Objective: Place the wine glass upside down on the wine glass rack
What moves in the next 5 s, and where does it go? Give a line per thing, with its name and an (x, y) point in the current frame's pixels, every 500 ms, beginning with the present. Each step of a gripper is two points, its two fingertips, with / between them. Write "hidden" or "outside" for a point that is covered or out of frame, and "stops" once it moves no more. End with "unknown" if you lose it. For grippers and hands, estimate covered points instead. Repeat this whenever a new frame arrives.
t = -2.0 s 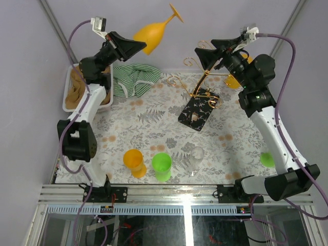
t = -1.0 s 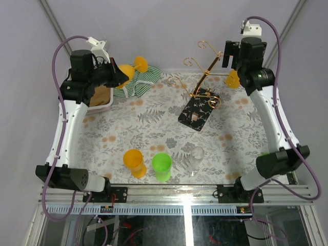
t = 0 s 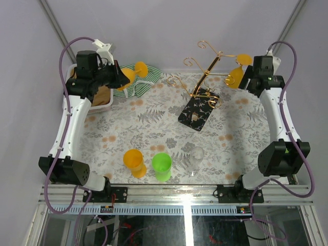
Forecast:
robot's right gripper: (246, 88)/(265, 95) (237, 102)/(254, 111) (227, 109)/(242, 117) (221, 111)/(236, 118) (223, 116)/(238, 123) (227, 117)/(241, 126) (220, 110)/(230, 121) (214, 102)/(222, 113) (206, 99)/(215, 109) (203, 99)/(213, 108) (203, 102)/(214, 112)

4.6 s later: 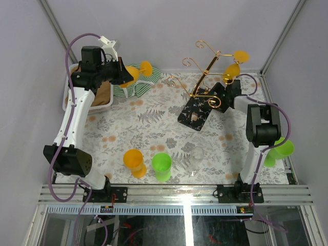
orange wine glass: (134, 74) (134, 74) (135, 74) (135, 74) (135, 74) (135, 74) (134, 74) (134, 74) (131, 74) (114, 75) (107, 59)
gold glass rack with black base: (199, 96) (199, 96) (199, 96) (197, 94) (195, 92) (192, 91) (189, 90) (184, 90) (181, 89) stops
orange wine glass: (234, 68) (235, 69) (236, 69) (233, 66) (226, 62) (220, 59) (217, 58) (218, 63) (218, 67) stops
robot's left gripper: (134, 78)/(134, 78) (134, 78)/(134, 78) (134, 78)/(135, 78) (135, 78)/(135, 78) (135, 78)/(135, 78) (134, 78)/(134, 78) (133, 78)/(133, 78) (133, 78)/(133, 78) (132, 77)/(132, 77) (120, 78)/(120, 77) (112, 66)/(112, 66)
robot's right gripper: (203, 99)/(213, 108) (204, 105)/(215, 115) (202, 107)/(213, 117) (198, 102)/(209, 112) (196, 99)/(208, 107) (192, 96)/(203, 104) (189, 101)/(201, 107) (182, 107)/(195, 112) (175, 109)/(188, 114) (180, 118)/(194, 121) (202, 119)/(219, 122)

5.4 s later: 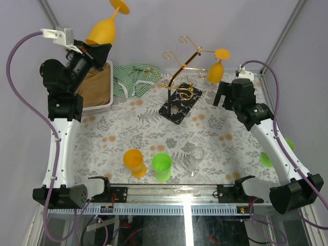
orange wine glass: (106, 27) (148, 28) (164, 33) (175, 42) (183, 45) (184, 45) (182, 46) (182, 45) (181, 43) stops
robot's left gripper: (111, 43)/(111, 43) (146, 41)/(146, 41) (157, 48)/(157, 48) (168, 58)/(168, 58) (174, 61)/(174, 61) (174, 61)/(174, 61) (174, 60)/(174, 60) (174, 58)/(174, 58) stops
robot's right gripper: (217, 99)/(236, 103) (192, 63)/(206, 61) (186, 53)/(195, 47) (187, 42)/(192, 30) (191, 31)/(192, 31) (192, 31)/(192, 30) (188, 35)/(190, 32) (186, 41)/(190, 36) (192, 33)/(193, 32) (189, 31)/(191, 29) (188, 30)/(190, 28)

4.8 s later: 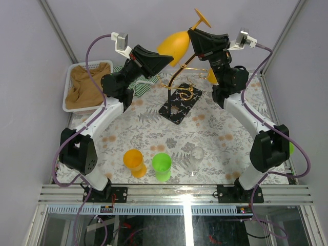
orange wine glass: (179, 41) (180, 41) (180, 40) (180, 42) (182, 46) (189, 51) (205, 63) (211, 92) (209, 101) (206, 101) (206, 98)
robot's left gripper: (174, 57)/(174, 57) (174, 57)/(174, 57) (174, 57)/(174, 58) (176, 62)/(175, 65) (174, 65)/(173, 69) (171, 70)/(170, 73) (151, 63)/(152, 67) (148, 60)/(149, 63) (146, 55)/(148, 58) (142, 54)/(144, 56) (141, 51)/(143, 53)
robot's right gripper: (189, 30)/(190, 28) (188, 30)/(190, 28) (191, 27)/(191, 27) (190, 30)/(190, 29) (191, 35)/(191, 35) (197, 38)/(197, 38) (215, 46)/(215, 46) (214, 86)/(214, 86) (212, 91)/(212, 91) (207, 92)/(208, 92) (207, 89)/(207, 89)

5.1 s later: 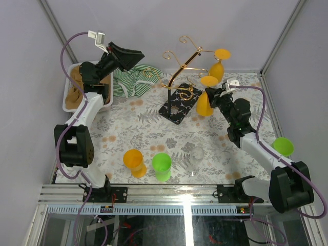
orange wine glass: (207, 97) (202, 93) (198, 89) (198, 86) (203, 84) (206, 83) (210, 86) (210, 89) (207, 88) (211, 86) (212, 87)
orange wine glass: (218, 67) (218, 67) (218, 67) (218, 65) (217, 63) (217, 61) (220, 63) (223, 65) stops
robot's right gripper: (207, 88)/(207, 88) (203, 84)/(203, 84) (198, 79)/(198, 79) (200, 77)/(200, 77) (205, 75)/(206, 75) (210, 74)/(210, 74) (215, 77)/(215, 77) (213, 81)/(214, 81) (207, 83)/(213, 82) (208, 92)/(221, 90) (229, 92)/(249, 94)

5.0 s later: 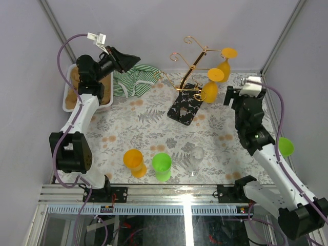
orange wine glass: (135, 163) (135, 163) (135, 163) (135, 163) (135, 163) (136, 162) (129, 135) (127, 94) (135, 47) (159, 27) (171, 26)
robot's left gripper: (137, 56)/(139, 56) (147, 66)/(151, 68) (140, 100)/(144, 101) (128, 127)/(134, 126) (123, 152)/(131, 151) (128, 158)/(130, 157) (124, 143)/(124, 143) (117, 100)/(117, 100) (122, 43)/(122, 43) (147, 35)/(147, 35) (156, 38)/(156, 38)
robot's right gripper: (231, 90)/(251, 92) (231, 63)/(254, 64) (232, 52)/(256, 52) (228, 55)/(251, 54) (224, 56)/(246, 55) (222, 56)/(245, 55) (224, 55)/(246, 54) (223, 58)/(246, 57) (219, 58)/(241, 56) (208, 43)/(227, 43) (196, 29)/(205, 30)

